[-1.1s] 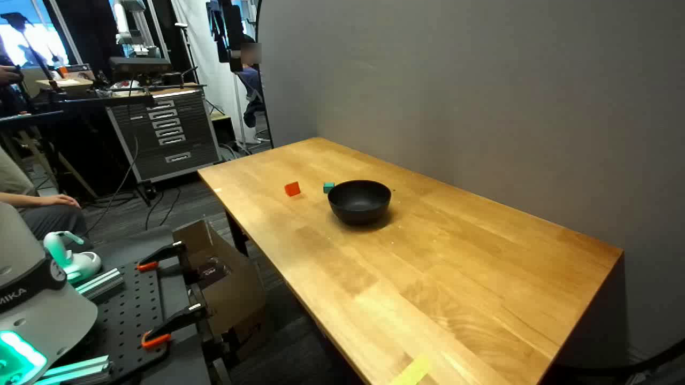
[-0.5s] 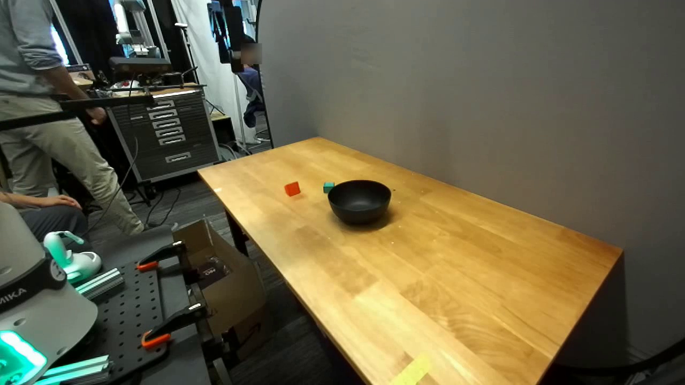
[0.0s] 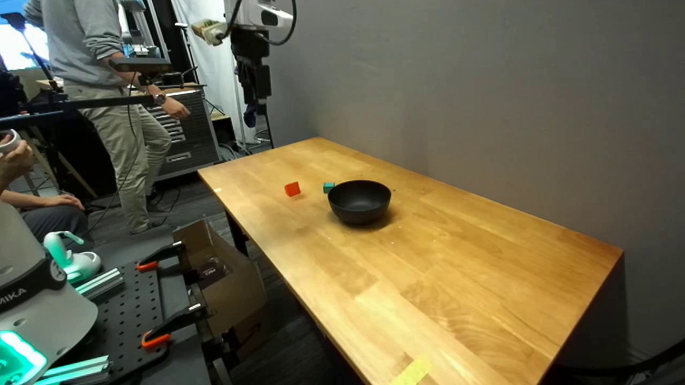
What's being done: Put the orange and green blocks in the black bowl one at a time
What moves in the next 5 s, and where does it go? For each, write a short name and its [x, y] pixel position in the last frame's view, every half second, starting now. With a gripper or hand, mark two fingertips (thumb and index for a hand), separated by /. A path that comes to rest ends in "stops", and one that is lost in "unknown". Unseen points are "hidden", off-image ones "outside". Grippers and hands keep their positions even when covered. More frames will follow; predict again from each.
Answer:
orange block: [292, 189] [292, 189] [292, 189] [292, 189] [293, 190] [294, 191] [302, 182] [317, 170] [345, 174] [367, 202] [369, 203]
hand holding controller on the right: [11, 137]/[26, 143] [31, 152]/[51, 151] [47, 153]/[65, 149] [60, 156]/[77, 151] [53, 164]/[70, 159] [40, 172]/[59, 168] [33, 171]/[52, 167] [40, 170]/[58, 165] [76, 176]/[96, 169] [77, 164]/[97, 155] [86, 164]/[107, 157]
gripper: [262, 114]/[250, 104] [279, 144]/[267, 135] [279, 163]/[268, 154] [282, 175]/[270, 167] [295, 184]/[281, 179] [307, 190]/[295, 188] [289, 199]/[284, 199] [317, 167]/[314, 170] [337, 175]/[333, 175] [340, 189]/[333, 184] [325, 165]/[317, 157]

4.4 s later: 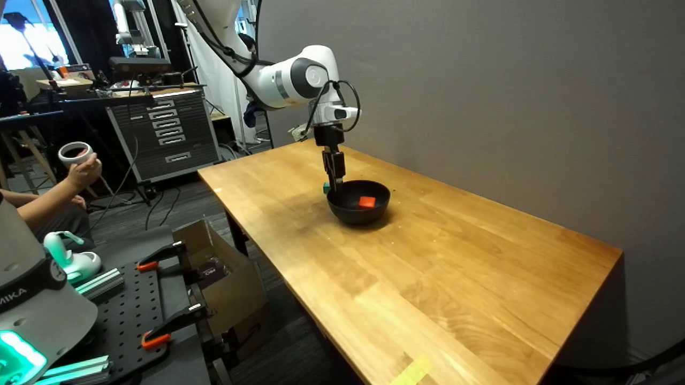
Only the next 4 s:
green block: [329, 187] [329, 187] [329, 187] [329, 187] [329, 188] [336, 177] [352, 164] [355, 202] [355, 202]
hand holding controller on the right: [75, 164]/[95, 155] [84, 164]/[105, 156] [94, 164]/[114, 158] [98, 164]/[119, 159] [86, 167]/[106, 162] [52, 163]/[70, 156] [49, 173]/[68, 165] [11, 163]/[37, 154] outside
gripper: [340, 191]/[334, 187] [328, 167]/[320, 160] [320, 176]/[314, 167] [326, 190]/[322, 180] [331, 192]/[329, 185] [337, 184]/[336, 179] [359, 164]/[356, 162] [355, 165]/[350, 163] [308, 129]/[299, 125]

